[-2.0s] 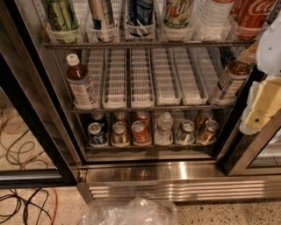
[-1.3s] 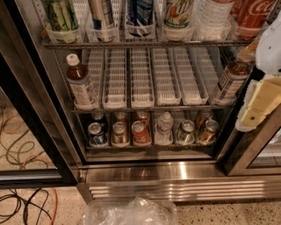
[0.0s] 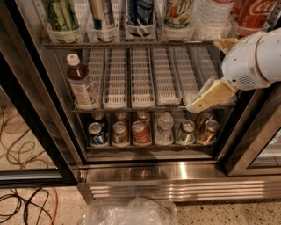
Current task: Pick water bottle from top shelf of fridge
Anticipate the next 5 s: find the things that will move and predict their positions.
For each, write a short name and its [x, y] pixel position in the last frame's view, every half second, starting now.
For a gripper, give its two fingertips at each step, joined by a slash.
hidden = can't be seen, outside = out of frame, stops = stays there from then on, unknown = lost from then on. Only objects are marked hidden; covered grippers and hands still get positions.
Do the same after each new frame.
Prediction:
robot gripper with yellow fingers: [189, 109]/[215, 42] [178, 102]/[214, 43] [178, 102]/[214, 43] [176, 111]/[214, 58] [170, 135]/[213, 95] [171, 134]/[215, 97] [172, 132]/[217, 99] [188, 134]/[240, 110] [196, 139]/[252, 116] [196, 140]/[253, 116] [190, 145]/[245, 114]

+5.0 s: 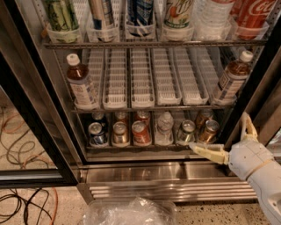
robot gripper with yellow fingers: [190, 145]/[245, 114] [184, 154]/[239, 114] [180, 167]/[239, 120] [179, 165]/[239, 120] [174, 161]/[237, 119] [150, 151]/[218, 108] [153, 144]/[226, 103] [158, 140]/[229, 105] [163, 137]/[233, 107] [166, 132]/[237, 104] [163, 124]/[241, 92]

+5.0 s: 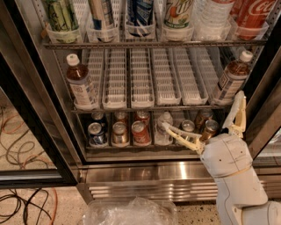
robot gripper with yellow fingers: [163, 124]/[241, 92] [163, 119]/[242, 89] [165, 102]/[245, 76] [169, 83]/[252, 60] [176, 60]/[264, 44] [173, 54]/[261, 39] [172, 41]/[259, 32] [174, 33]/[260, 27] [179, 25]/[263, 24] [184, 19]/[263, 20] [191, 15]/[256, 16]

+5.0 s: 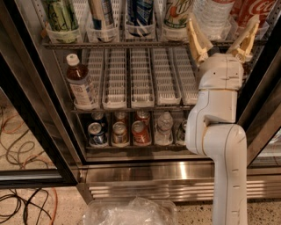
robot gripper with yellow fingers: [191, 15]/[256, 16] [214, 11]/[234, 10] [204, 11]/[245, 11] [202, 10]/[244, 9] [199, 8]/[241, 7] [198, 3]/[240, 3] [199, 0]/[241, 0] [200, 0]/[241, 0] [202, 0]/[242, 0] [203, 0]/[242, 0] [205, 0]/[241, 0]

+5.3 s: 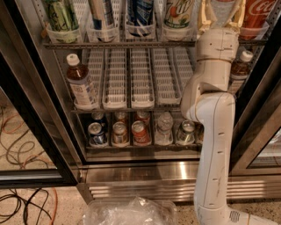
clear plastic water bottle: [221, 9] [222, 5] [221, 5] [224, 2] [226, 1] [229, 2] [235, 5] [238, 16] [238, 23] [231, 39] [212, 76]
robot gripper with yellow fingers: [207, 0]/[240, 0] [207, 0]/[240, 0] [207, 0]/[239, 0] [209, 0]/[243, 0] [211, 0]/[246, 0] [213, 0]/[250, 0] [216, 0]/[257, 0] [217, 14]/[259, 13] [216, 24]/[257, 22] [208, 42]/[250, 39] [190, 81]/[234, 73]

